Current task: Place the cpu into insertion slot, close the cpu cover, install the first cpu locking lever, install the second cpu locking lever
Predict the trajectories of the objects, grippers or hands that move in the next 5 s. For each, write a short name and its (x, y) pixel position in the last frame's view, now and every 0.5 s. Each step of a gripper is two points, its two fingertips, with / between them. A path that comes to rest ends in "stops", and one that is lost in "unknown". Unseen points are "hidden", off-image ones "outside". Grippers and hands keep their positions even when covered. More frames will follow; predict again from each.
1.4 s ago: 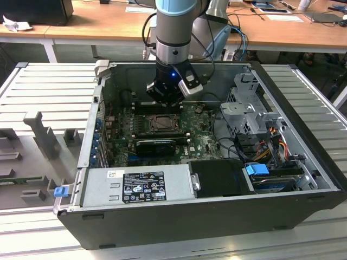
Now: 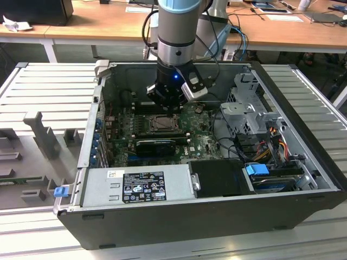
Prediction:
metal CPU locking lever: (172, 123) (172, 124) (171, 124) (171, 124) (168, 125) (166, 126) (165, 127) (164, 128) (163, 128) stops
gripper: (170, 117)/(170, 117) (171, 122)/(170, 122) (171, 125)/(170, 125) (163, 126)/(163, 126) (160, 127)/(160, 127) (157, 129)/(157, 129) (155, 131)/(155, 131) (155, 133)/(154, 133) (154, 134)/(154, 134) (152, 134)/(152, 134) (150, 132)/(150, 132)

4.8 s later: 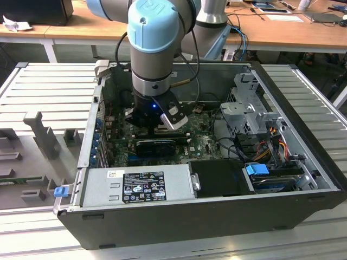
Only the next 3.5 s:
gripper: (151, 133)/(151, 133) (150, 132)/(150, 132) (149, 132)/(149, 132) (149, 132)/(149, 132) (149, 132)/(148, 132) (148, 129)/(148, 129) (148, 127)/(148, 127) (148, 126)/(148, 126)

